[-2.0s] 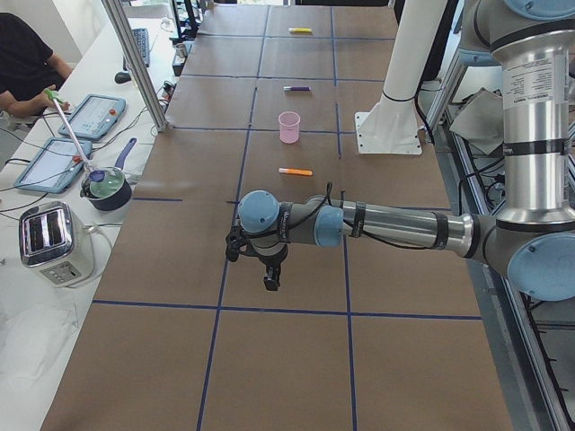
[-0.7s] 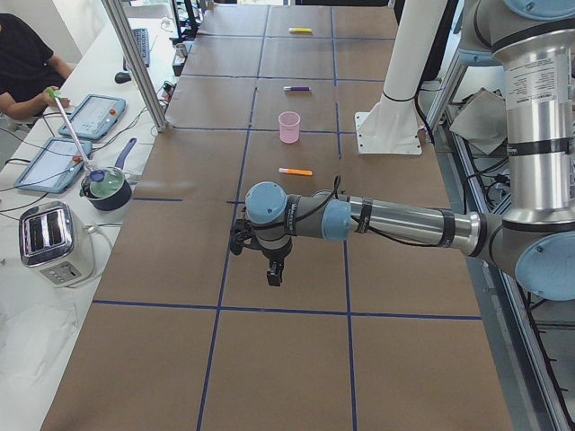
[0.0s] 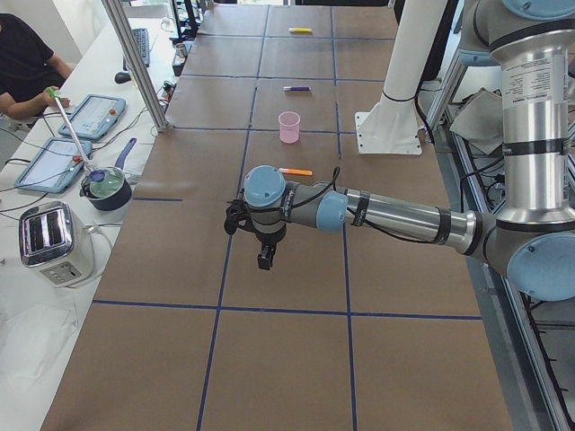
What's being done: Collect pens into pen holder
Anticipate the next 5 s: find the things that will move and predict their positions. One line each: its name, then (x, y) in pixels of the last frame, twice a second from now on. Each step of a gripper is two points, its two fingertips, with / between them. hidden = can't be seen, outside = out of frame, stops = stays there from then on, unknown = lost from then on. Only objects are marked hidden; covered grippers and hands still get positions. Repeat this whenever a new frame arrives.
green highlighter pen: hidden hidden hidden (268, 224) (268, 224) (268, 224) (267, 219) (266, 201) (265, 182) (270, 153) (280, 117)
robot's left gripper: (269, 262)/(278, 234) (269, 235)/(279, 211) (261, 228)/(270, 206) (262, 224)/(268, 204) (260, 228)/(267, 209) (260, 230)/(266, 214) (262, 230)/(265, 221) (262, 224)/(263, 220) (259, 182)/(261, 178) (270, 132)/(272, 129) (278, 101)/(280, 98)

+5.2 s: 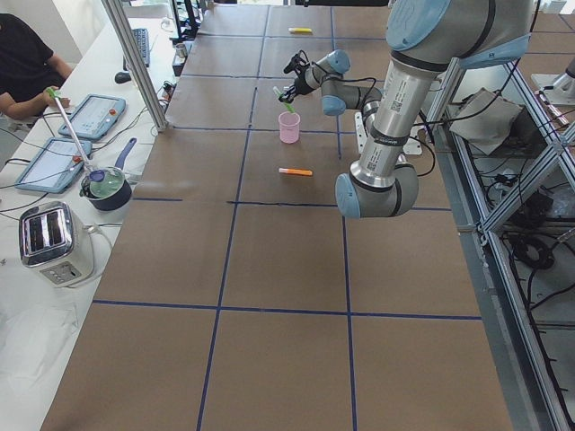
green highlighter pen: (284, 101) (286, 110) (287, 119) (289, 128) hidden hidden hidden hidden hidden hidden hidden
yellow highlighter pen: (300, 31) (300, 31) (300, 31) (300, 31) (300, 31) (300, 31) (300, 31) (300, 31) (300, 31) (294, 26) (287, 22)
robot's left gripper: (280, 100)/(282, 98) (280, 107)/(284, 100) (283, 106)/(293, 91) (282, 125)/(292, 108) (277, 152)/(286, 132) stops
robot's right gripper: (307, 8)/(304, 3) (307, 8)/(303, 3) (307, 9)/(304, 5) (306, 18)/(304, 12) (301, 25)/(299, 19) (298, 28)/(297, 21) (299, 32)/(298, 25) (300, 33)/(299, 29) (299, 32)/(299, 31) (295, 30)/(295, 28) (286, 24)/(286, 23)

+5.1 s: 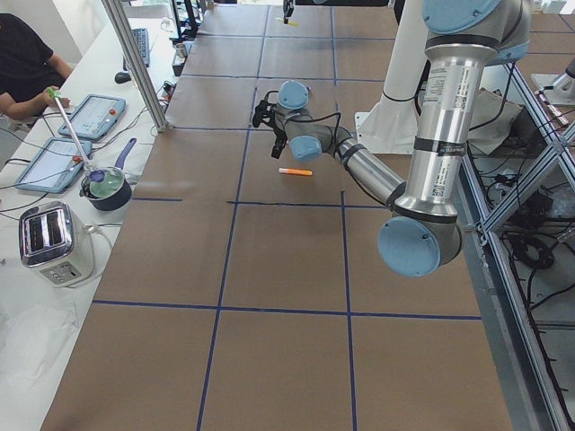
yellow highlighter pen: (287, 22) (285, 35) (283, 48) (282, 62) (283, 77) hidden hidden hidden hidden hidden hidden
robot's left gripper: (277, 155)/(286, 134) (277, 155)/(286, 134) (277, 155)/(286, 135) (277, 155)/(286, 135) (276, 158)/(285, 138) (274, 160)/(283, 139) (274, 159)/(283, 139) (272, 161)/(281, 141) (277, 157)/(284, 138) (282, 172)/(287, 155) (286, 177)/(291, 162)
robot's right gripper: (286, 25)/(285, 24) (285, 32)/(284, 32) (284, 50)/(283, 50) (280, 62)/(279, 61) (283, 79)/(282, 79) (279, 93)/(278, 92) (280, 101)/(279, 100) (283, 102)/(281, 99) (289, 95)/(283, 88) (287, 84)/(281, 77) (281, 75)/(276, 69)

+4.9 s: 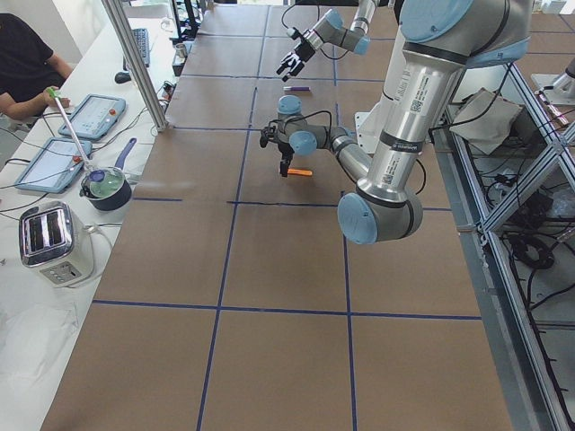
orange highlighter pen: (296, 171) (296, 172) (296, 172) (294, 165) (289, 142) (284, 112) (285, 109) (287, 113) (289, 119) (290, 124) hidden
robot's left gripper: (286, 177)/(291, 161) (288, 176)/(291, 166) (290, 177)/(292, 170) (291, 174)/(292, 171) (285, 145)/(286, 142) (279, 113)/(280, 110) (282, 102)/(283, 99) (280, 112)/(281, 109) (281, 109)/(284, 98) (278, 120)/(285, 104) (268, 155)/(277, 139)
robot's right gripper: (281, 78)/(276, 72) (281, 67)/(276, 61) (280, 55)/(276, 51) (280, 53)/(276, 50) (281, 49)/(278, 46) (279, 46)/(279, 42) (279, 46)/(278, 42) (278, 46)/(278, 42) (278, 48)/(278, 44) (279, 53)/(280, 48) (288, 66)/(288, 59)

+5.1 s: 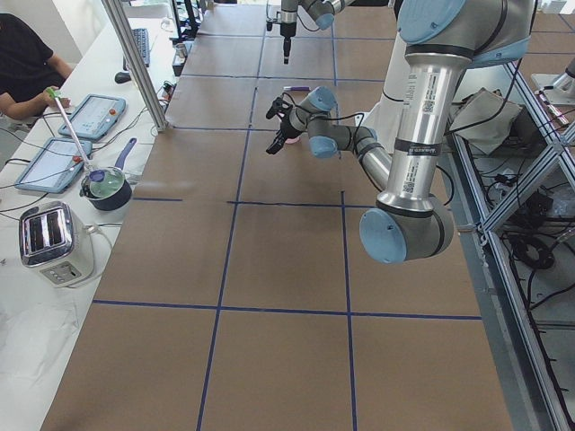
robot's right gripper: (289, 67)/(289, 61) (298, 84)/(298, 75) (298, 92)/(298, 83) (297, 93)/(297, 84) (296, 92)/(296, 85) (294, 87)/(294, 85) (290, 84)/(290, 82) (291, 90)/(291, 88) (289, 94)/(289, 93) stops

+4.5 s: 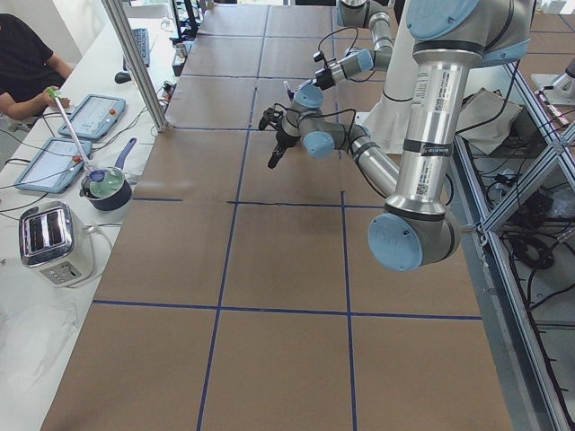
purple highlighter pen: (291, 94) hidden hidden hidden hidden hidden (290, 127) stops
robot's left gripper: (271, 166)/(280, 150) (271, 166)/(280, 150) (271, 167)/(280, 151) (270, 173)/(280, 157) (269, 197)/(281, 183) (255, 221)/(270, 205) (248, 253)/(261, 231) (259, 276)/(270, 249) (272, 286)/(279, 256) (276, 288)/(282, 258) (279, 291)/(284, 261)
robot's right gripper: (289, 97)/(289, 96) (288, 97)/(288, 95) (290, 93)/(291, 88) (290, 85)/(290, 79) (286, 78)/(285, 69) (284, 54)/(281, 44) (284, 23)/(281, 16) (291, 10)/(288, 4) (294, 5)/outside stops

